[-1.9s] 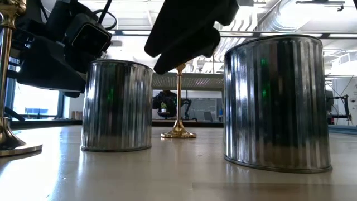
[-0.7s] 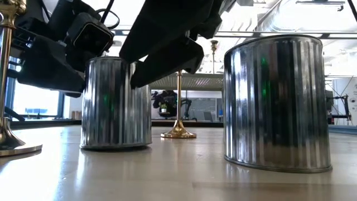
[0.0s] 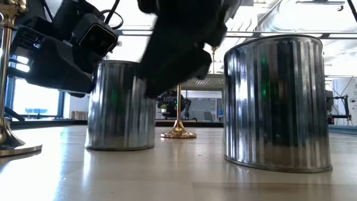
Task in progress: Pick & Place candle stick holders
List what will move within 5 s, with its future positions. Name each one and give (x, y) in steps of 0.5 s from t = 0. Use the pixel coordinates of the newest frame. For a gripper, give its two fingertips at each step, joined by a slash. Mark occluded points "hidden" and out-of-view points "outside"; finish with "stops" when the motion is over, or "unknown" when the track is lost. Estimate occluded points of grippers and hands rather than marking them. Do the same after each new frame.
ribbed silver metal cup: (121, 106) (118, 105) (118, 105) (118, 106) (115, 106) (113, 107) (113, 107) (119, 107) (120, 107) (122, 108) (123, 103)
robot's left gripper: (137, 103)/(90, 89) (135, 104)/(89, 89) (135, 106)/(89, 91) (139, 108)/(94, 94) (140, 109)/(94, 94) (140, 109)/(96, 94) (140, 112)/(99, 97) (139, 117)/(107, 107) (139, 117)/(108, 107) (139, 117)/(109, 108) (141, 116)/(113, 106)
robot's right gripper: (142, 94)/(152, 107) (146, 98)/(155, 110) (145, 98)/(155, 110) (145, 98)/(154, 109) (139, 94)/(150, 106) (132, 89)/(143, 102) (128, 87)/(140, 101) (119, 77)/(131, 93) (145, 101)/(155, 110) (144, 100)/(154, 109) (151, 58)/(159, 75)

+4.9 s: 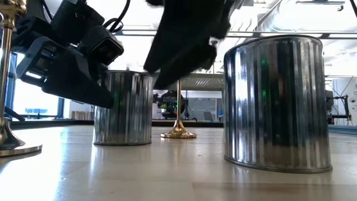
ribbed silver metal cup: (123, 108) (123, 86) (122, 58) (116, 37) (130, 11) hidden (151, 1) (158, 22) (163, 50) (160, 60) (158, 63)
robot's left gripper: (141, 116)/(113, 107) (142, 103)/(115, 88) (140, 72)/(110, 50) (130, 47)/(99, 24) (141, 14)/outside outside outside (158, 31)/(167, 20) (160, 54)/(169, 47) (154, 66)/(163, 58) (155, 69)/(164, 61)
robot's right gripper: (149, 81)/(158, 94) outside outside outside outside outside outside outside outside outside outside

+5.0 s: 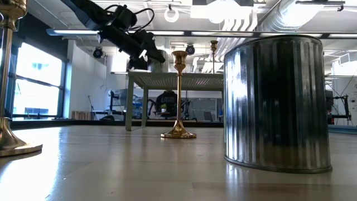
robot's left gripper: (155, 69)/(164, 61) (153, 75)/(161, 68) (156, 75)/(163, 64) (156, 75)/(163, 64) (157, 74)/(163, 63) (157, 75)/(163, 62) (158, 72)/(164, 60) (155, 53)/(160, 42) (141, 25)/(137, 9) (116, 0)/outside outside

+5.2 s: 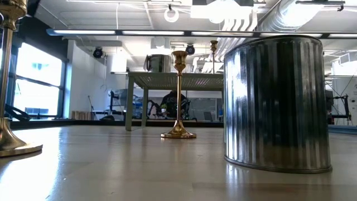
brass candlestick holder: (5, 81) (5, 81) (5, 81) (5, 81) (5, 81) (5, 81) (5, 81) (5, 81) (22, 80) hidden hidden
robot's left gripper: outside (36, 40)/outside (21, 60)/outside (18, 54)/outside (55, 74)/outside (77, 71)/(13, 35) (69, 74)/outside (72, 72)/outside (70, 70)/(41, 55) (63, 55)/(58, 52) outside

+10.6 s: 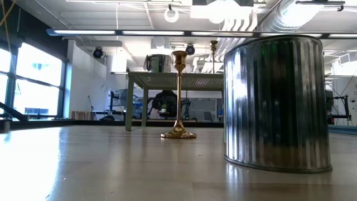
brass candlestick holder: hidden hidden hidden hidden hidden hidden hidden hidden (284, 4) (276, 9) (255, 1)
robot's left gripper: outside outside outside outside outside (180, 11)/outside outside outside (153, 33)/(151, 25) (161, 42)/(160, 36) (164, 46)/(163, 38)
robot's right gripper: outside outside outside outside outside outside outside outside outside (277, 22)/(277, 22) outside

